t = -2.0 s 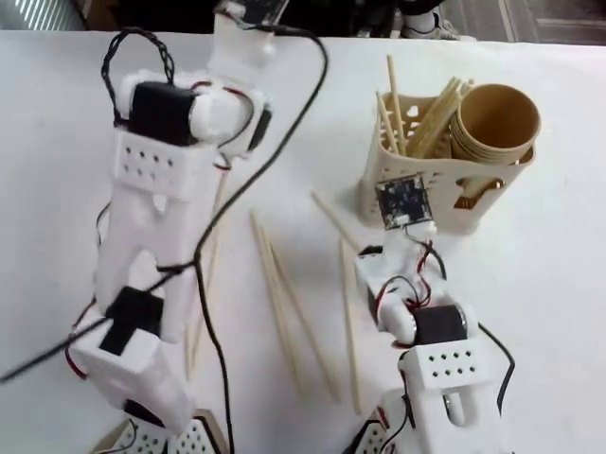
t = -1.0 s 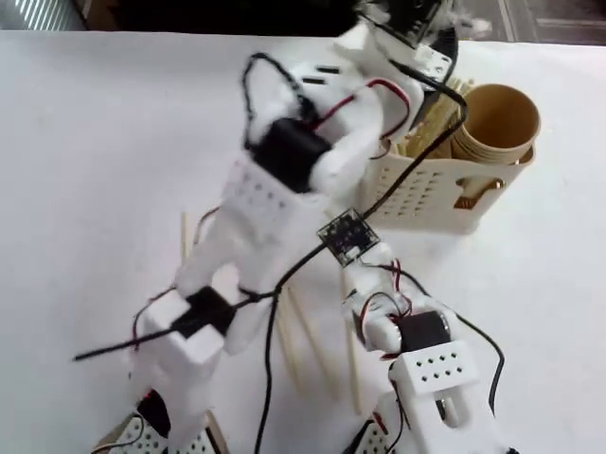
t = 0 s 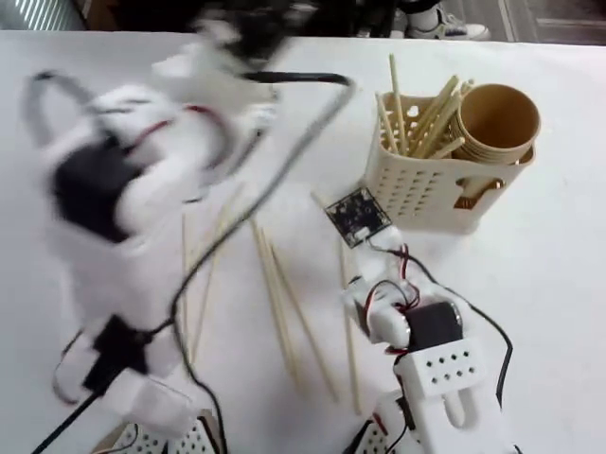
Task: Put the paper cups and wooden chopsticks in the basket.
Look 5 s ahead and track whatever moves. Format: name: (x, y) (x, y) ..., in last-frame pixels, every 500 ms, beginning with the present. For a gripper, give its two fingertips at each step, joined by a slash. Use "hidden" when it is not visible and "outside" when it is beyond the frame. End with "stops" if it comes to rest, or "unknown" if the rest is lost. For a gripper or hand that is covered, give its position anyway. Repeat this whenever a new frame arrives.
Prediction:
wooden chopstick: (273, 292) (273, 292) (271, 292) (269, 292) (267, 293) (264, 294) (261, 295) (260, 295) (297, 225) (334, 156) hidden
wooden chopstick: (281, 310) (281, 310) (279, 310) (278, 309) (276, 308) (275, 307) (274, 306) (270, 312) (306, 246) (342, 180) hidden
left gripper: (239, 132)/(250, 136) (144, 205)/(155, 208) (145, 239)/(156, 242) (147, 273)/(157, 275) (148, 293)/(157, 295) stops
right gripper: (353, 283)/(363, 278) (309, 317)/(322, 308) (289, 311)/(310, 298) (269, 306)/(299, 288) (258, 303)/(291, 282) (258, 304)/(288, 284) (258, 305)/(286, 286) (254, 295)/(264, 288) (292, 236)/(304, 231) (331, 177)/(343, 173) (360, 142)/(377, 139)

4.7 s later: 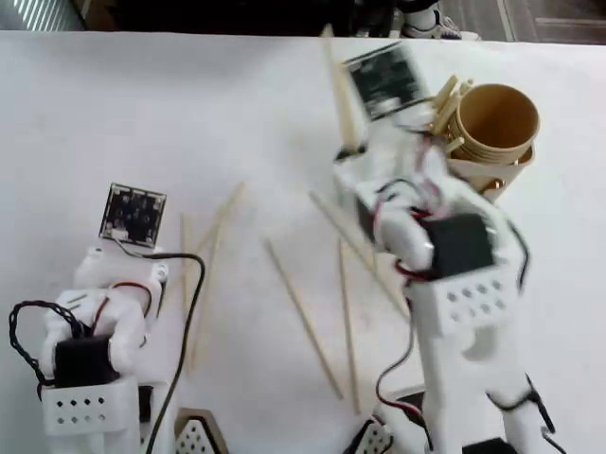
wooden chopstick: (348, 128) hidden hidden hidden (429, 134) stops
wooden chopstick: (356, 153) hidden hidden hidden (445, 166) stops
wooden chopstick: (186, 296) (186, 296) (186, 296) (186, 296) (186, 296) (186, 296) (186, 296) (186, 296) (189, 296) (192, 286) (196, 270)
wooden chopstick: (207, 291) (207, 291) (207, 291) (207, 291) (207, 291) (207, 291) (207, 291) (207, 291) (204, 290) (198, 281) (200, 266)
wooden chopstick: (197, 249) (197, 249) (197, 249) (197, 249) (197, 249) (197, 249) (197, 249) (197, 249) (199, 251) (206, 251) (212, 235)
left gripper: (148, 293)/(157, 295) (148, 293)/(157, 295) (148, 293)/(157, 295) (148, 293)/(157, 295) (143, 285)/(153, 287) (150, 262)/(176, 267) (168, 253)/(212, 260) (175, 253)/(225, 258) (183, 255)/(219, 260) (198, 257)/(212, 260) (205, 232)/(216, 235)
right gripper: (347, 153)/(359, 149) (369, 134)/(389, 132) (391, 115)/(419, 115) (413, 96)/(449, 97) (360, 234)/(391, 227) (349, 281)/(379, 272) stops

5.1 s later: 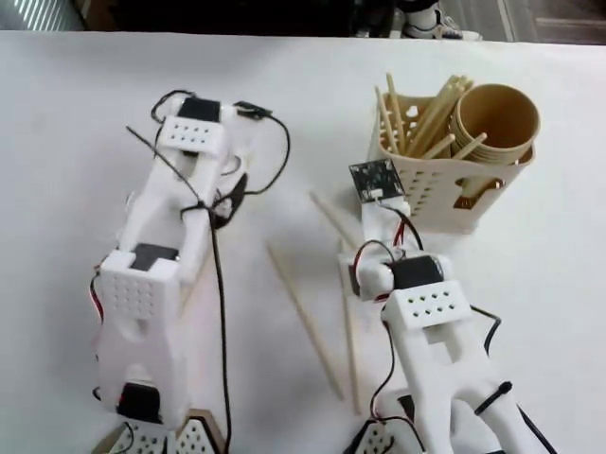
wooden chopstick: (197, 267) (197, 269) (194, 276) (190, 283) (197, 280) (199, 260) (202, 232) (267, 147) (333, 61) (421, 61) (431, 128)
wooden chopstick: (201, 263) (201, 267) (205, 274) (209, 282) (204, 276) (204, 255) (206, 227) (272, 144) (338, 61) (426, 61) (434, 128)
wooden chopstick: (213, 231) (208, 235) (203, 250) (198, 265) (206, 268) (210, 244) (220, 206) (252, 216) (285, 226) hidden hidden
left gripper: (206, 226)/(217, 229) (198, 239)/(208, 243) (194, 254)/(219, 262) (190, 269)/(230, 280) (199, 269)/(218, 275) (204, 251)/(214, 253) (210, 210)/(221, 214) (276, 125)/(287, 129) (341, 40)/(353, 43) (430, 26)/(443, 30) (431, 80)/(468, 88)
right gripper: (350, 282)/(381, 274) (350, 282)/(381, 274) (350, 282)/(381, 274) (350, 282)/(381, 274) (350, 282)/(381, 274) (350, 282)/(381, 274) (350, 282)/(381, 274) (353, 297)/(383, 286) (356, 312)/(386, 297) (352, 316)/(383, 301) (352, 316)/(383, 301)

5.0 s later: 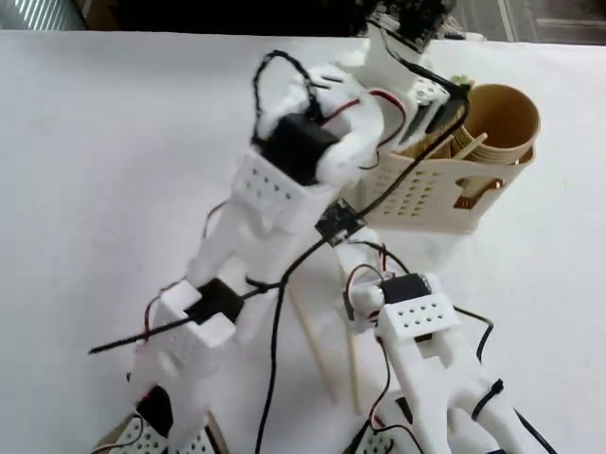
wooden chopstick: (431, 128) (431, 149) (432, 166) (432, 166) (432, 166) (432, 166) (432, 166) (432, 166) (432, 166) hidden hidden
wooden chopstick: hidden hidden (285, 226) (285, 226) (285, 226) (285, 226) (281, 225) (272, 223) (265, 220) stops
wooden chopstick: hidden hidden (362, 258) hidden hidden (360, 259) (343, 264) (326, 267) (348, 215) (403, 121) (409, 165)
left gripper: (431, 80)/(468, 88) (294, 96)/(316, 101) (178, 133)/(189, 136) (152, 239)/(163, 242) (143, 273)/(153, 275) (148, 281)/(158, 283) (153, 289)/(162, 291) (156, 295)/(165, 297) stops
right gripper: (352, 316)/(383, 301) (351, 311)/(383, 297) (346, 308)/(379, 295) (328, 312)/(365, 296) (331, 294)/(374, 276) (332, 291)/(373, 274) (330, 289)/(351, 279) (327, 284)/(337, 278) (349, 239)/(360, 234) (402, 164)/(414, 161) (406, 188)/(418, 186)

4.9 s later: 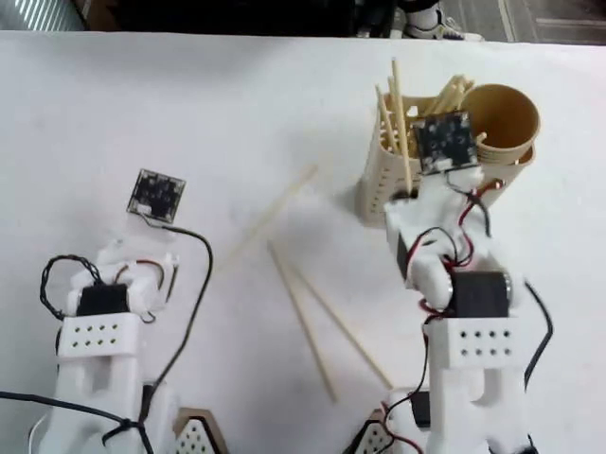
wooden chopstick: (407, 170) (416, 142) (425, 113) (433, 96) (436, 125) (437, 142) stops
wooden chopstick: (342, 325) (342, 325) (342, 325) (342, 325) (342, 325) (342, 325) hidden hidden hidden (331, 336) (330, 334)
right gripper: (404, 195)/(417, 193) (410, 158)/(423, 157) (416, 122)/(429, 122) (417, 103)/(431, 104) (393, 156)/(415, 154) (355, 212)/(384, 204) (294, 273)/(330, 256) (276, 292)/(309, 274) (286, 284)/(309, 271) (295, 276)/(309, 268) (292, 282)/(308, 272)

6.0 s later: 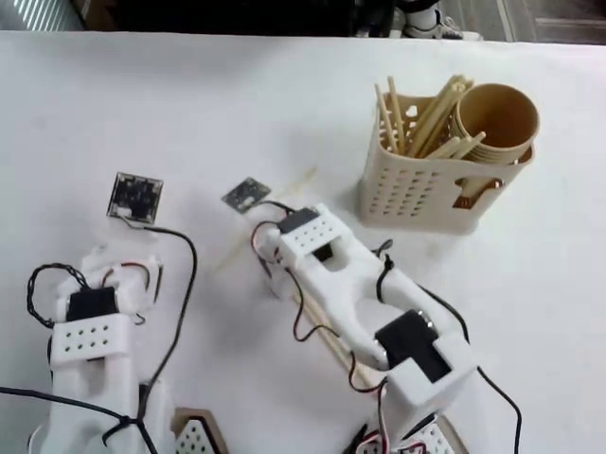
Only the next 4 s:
wooden chopstick: (328, 330) (327, 323) (327, 323) (329, 330) (329, 334) (329, 336) (327, 331) (330, 319) (336, 284)
wooden chopstick: (309, 312) (301, 297) (301, 297) (298, 299) (298, 299) (298, 299) (299, 297) stops
right gripper: (286, 295)/(307, 282) (290, 257)/(309, 248) (291, 310)/(316, 293) (291, 311)/(313, 296) (295, 294)/(313, 282) (289, 302)/(313, 286) (287, 300)/(302, 289) (296, 285)/(306, 278) (308, 257)/(317, 250)

